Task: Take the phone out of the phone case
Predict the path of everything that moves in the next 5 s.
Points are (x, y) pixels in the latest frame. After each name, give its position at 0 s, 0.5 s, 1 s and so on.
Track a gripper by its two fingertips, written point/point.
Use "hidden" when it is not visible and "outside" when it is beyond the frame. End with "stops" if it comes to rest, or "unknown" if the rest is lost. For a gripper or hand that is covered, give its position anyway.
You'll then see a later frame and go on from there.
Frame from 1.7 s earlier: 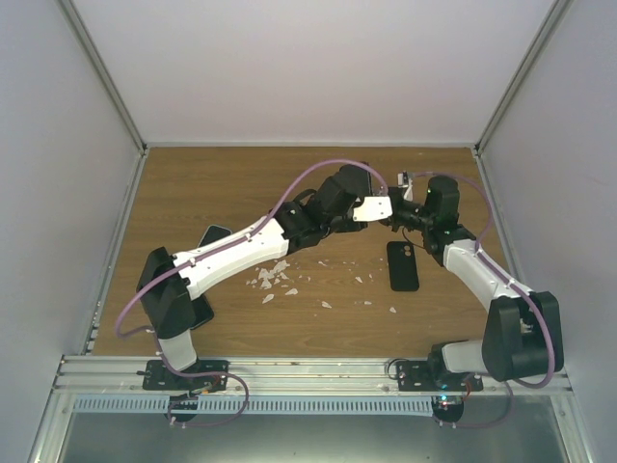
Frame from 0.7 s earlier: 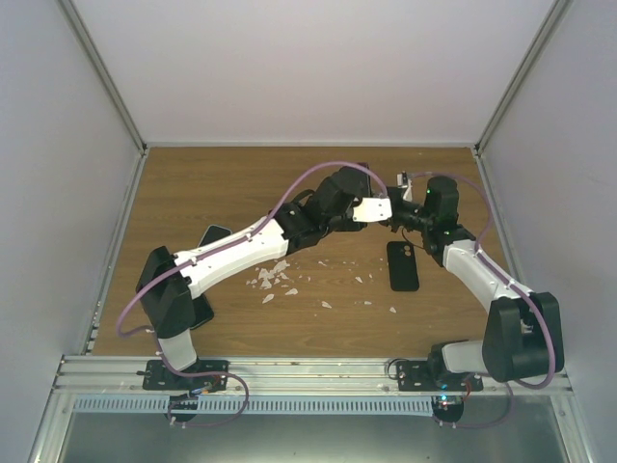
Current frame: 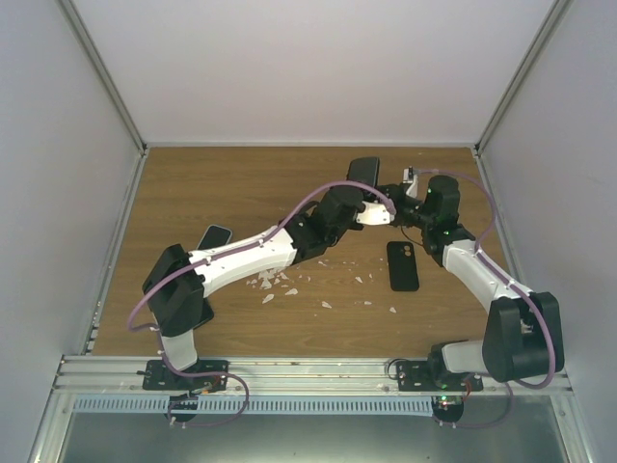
teal phone: (361, 183) (361, 186) (361, 189) (348, 179) (327, 162) stops
black phone case: (362, 183) (362, 187) (363, 191) (361, 199) (358, 210) (358, 243) (359, 265) (359, 278) stops
robot's left gripper: (360, 180)/(362, 194) (360, 181)/(362, 189) (358, 181)/(359, 183) (346, 171)/(347, 174) (324, 161)/(325, 163) (322, 161)/(323, 163) (322, 161)/(323, 163) (322, 161)/(323, 163) (321, 160)/(322, 162) stops
robot's right gripper: (363, 191)/(364, 193) (364, 188)/(365, 190) (362, 195)/(363, 197) (361, 204)/(362, 205) (364, 223)/(365, 224) (365, 259)/(366, 260) (365, 276)/(367, 279) (362, 271)/(375, 287) (363, 251)/(378, 259) (342, 261)/(357, 255) (342, 268)/(358, 262)

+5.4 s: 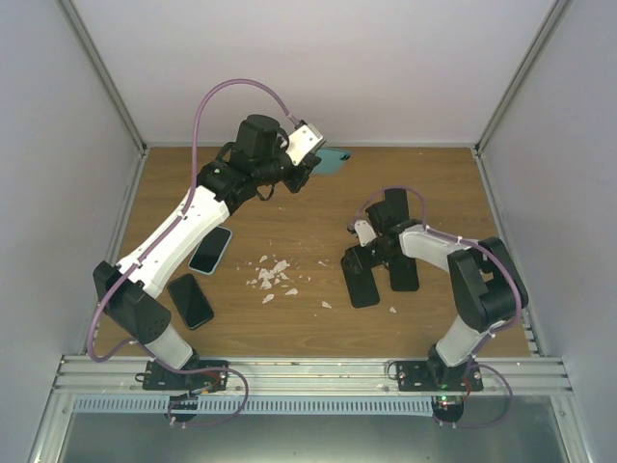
teal phone: (325, 161) (325, 161) (325, 161) hidden (362, 201) (363, 206) (363, 211) stops
black phone case: (360, 282) (367, 276) (370, 269) stops
robot's left gripper: (317, 158)/(319, 160) (317, 157)/(318, 159) (317, 157)/(319, 159) (323, 188)/(324, 190) (352, 190)/(352, 192) (367, 204)/(367, 206) (365, 210)/(365, 212) (369, 211)/(368, 217) (370, 214)/(369, 227) (371, 213)/(370, 229) (375, 205)/(374, 228)
robot's right gripper: (345, 266)/(360, 261) (352, 259)/(369, 254) (352, 248)/(370, 246) (371, 209)/(391, 211) (414, 194)/(432, 202) (432, 196)/(451, 206) stops

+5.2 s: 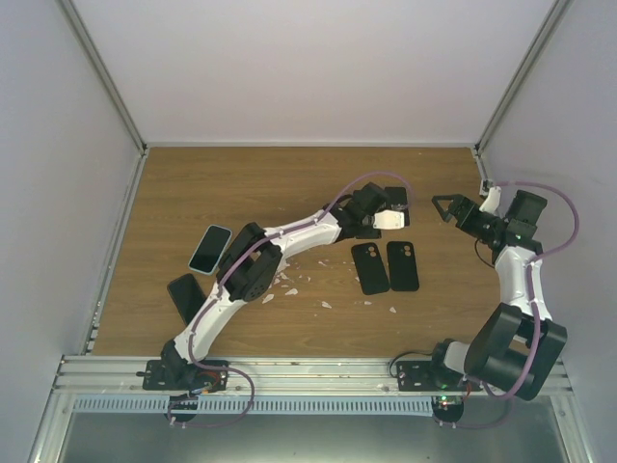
phone with light blue case: (210, 249) hidden (210, 249) (210, 249) (210, 249) (211, 249) (211, 250) (238, 251) (277, 250) (306, 257) (315, 276)
robot's left gripper: (376, 203)/(377, 228) (351, 164)/(366, 197) (261, 162)/(288, 181) (196, 215)/(226, 222) (190, 245)/(220, 251) (190, 254)/(219, 262) (193, 256)/(219, 264) (219, 250)/(239, 264) (261, 248)/(270, 271) (289, 241)/(287, 270) (304, 256)/(291, 281)
robot's right gripper: (434, 199)/(453, 210) (434, 199)/(453, 209) (433, 198)/(452, 207) (433, 198)/(451, 206) (434, 197)/(453, 204) (433, 198)/(452, 206) (433, 198)/(452, 206) (423, 199)/(442, 205) (404, 213)/(423, 214) (365, 239)/(382, 233) (331, 265)/(341, 253)

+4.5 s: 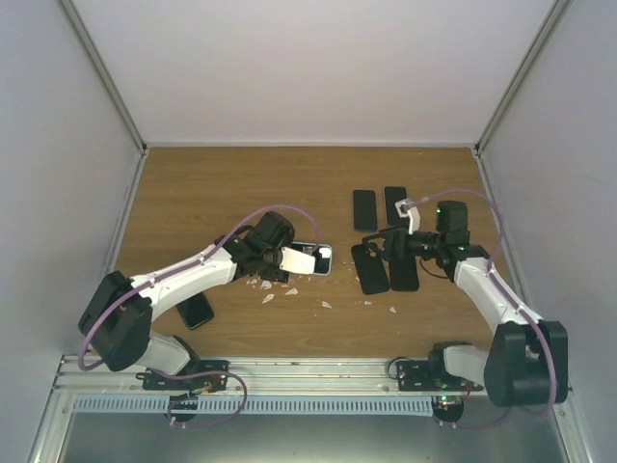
phone with light blue case: (307, 258) (315, 277) (315, 277) (315, 278) (322, 253) (331, 222) (336, 198) (336, 179) stops
robot's left gripper: (291, 242)/(287, 270) (304, 256)/(291, 281) (308, 256)/(292, 277) (308, 256)/(291, 275) (312, 226)/(297, 257) (301, 170)/(308, 212) (284, 150)/(305, 187) (293, 183)/(301, 205) (311, 195)/(315, 214) (320, 185)/(325, 194) (332, 193)/(333, 196)
robot's right gripper: (363, 240)/(379, 234) (330, 266)/(340, 254) (314, 283)/(320, 272) (317, 278)/(318, 276) (325, 260)/(326, 259) (342, 228)/(343, 226) (343, 196)/(344, 195) (343, 178)/(343, 176) (345, 180)/(344, 179) stops

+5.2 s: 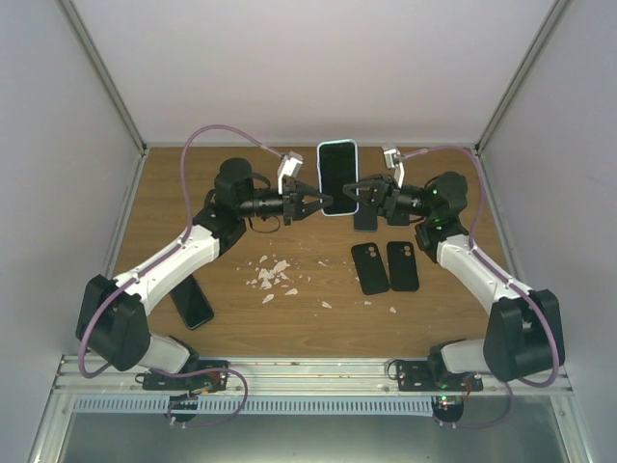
phone with light blue case: (338, 177) (335, 195) (334, 200) (336, 194) (338, 186) stops
robot's left gripper: (330, 198)/(331, 199) (323, 215)/(324, 217) (322, 218)/(322, 220) (310, 206)/(314, 217) (308, 209)/(312, 220) (302, 202)/(307, 210) (304, 204)/(307, 215) (307, 207)/(309, 217) stops

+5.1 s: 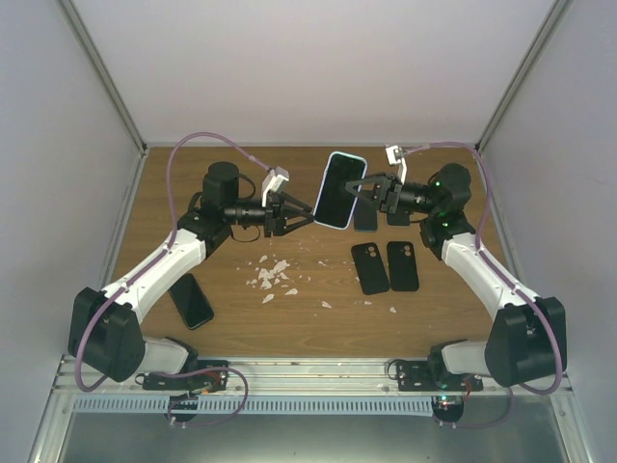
phone with light blue case: (340, 190) (341, 189) (341, 187) (342, 188) (342, 188) (342, 188) (341, 189) (341, 188) (341, 187) (333, 191) (325, 195)
robot's right gripper: (347, 185)/(347, 184) (347, 185)/(347, 184) (349, 182)/(349, 181) (350, 182)/(349, 181) (349, 184)/(349, 183) (349, 184)/(349, 183) (349, 184)/(348, 183) (348, 185)/(348, 183) (349, 182)/(348, 181) (339, 189)/(339, 188) (331, 194)/(330, 192)

